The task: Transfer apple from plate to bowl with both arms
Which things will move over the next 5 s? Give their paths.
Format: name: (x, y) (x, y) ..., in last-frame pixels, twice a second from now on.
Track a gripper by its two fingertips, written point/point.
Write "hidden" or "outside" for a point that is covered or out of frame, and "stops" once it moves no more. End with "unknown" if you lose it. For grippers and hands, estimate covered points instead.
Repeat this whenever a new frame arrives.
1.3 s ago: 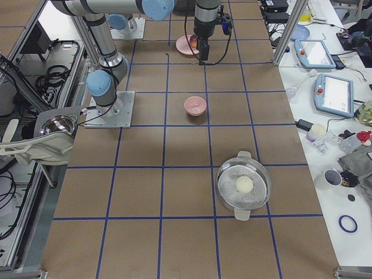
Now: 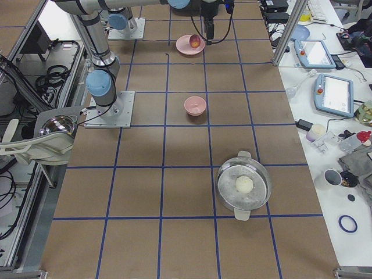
small pink bowl: (195, 106) (195, 106) (195, 106) (195, 106) (195, 106) (195, 106) (195, 106) (196, 106) (196, 105) (196, 100) (194, 85)
robot's left gripper: outside outside outside outside outside/(204, 2) (200, 18)/(202, 25) (198, 29)/(200, 36) (196, 35)/(198, 42) (195, 38)/(197, 45) (196, 41)/(197, 46) (199, 38)/(200, 43)
robot's right gripper: (207, 33)/(209, 45) (207, 34)/(209, 45) (207, 33)/(209, 45) (207, 34)/(209, 45) (210, 44)/(212, 56) (209, 81)/(212, 95) (202, 98)/(204, 112) (195, 110)/(197, 121) (195, 116)/(195, 117) (196, 112)/(196, 113) (193, 87)/(193, 87)

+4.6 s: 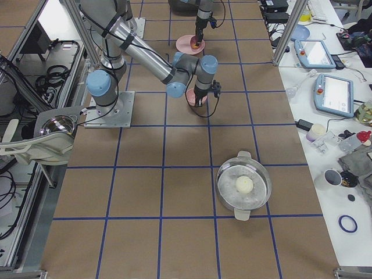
red-yellow apple: (195, 42) hidden hidden hidden (194, 52) (193, 61) (192, 67) (192, 70) stops
small pink bowl: (196, 97) (194, 82) (192, 72) stops
robot's left gripper: (196, 41)/(197, 46) (200, 37)/(201, 42) (202, 36)/(203, 41) (199, 43)/(200, 47) (196, 51)/(197, 55) (195, 60)/(198, 64) (193, 66)/(196, 70) (194, 64)/(197, 69) (204, 38)/(207, 43) (206, 2)/(208, 8) outside
robot's right gripper: (196, 108)/(196, 109) (192, 83)/(192, 84) (190, 78)/(190, 79) (198, 74)/(197, 82) (208, 59)/(207, 69) (206, 33)/(204, 43) (206, 30)/(205, 40) (211, 29)/(210, 40) stops

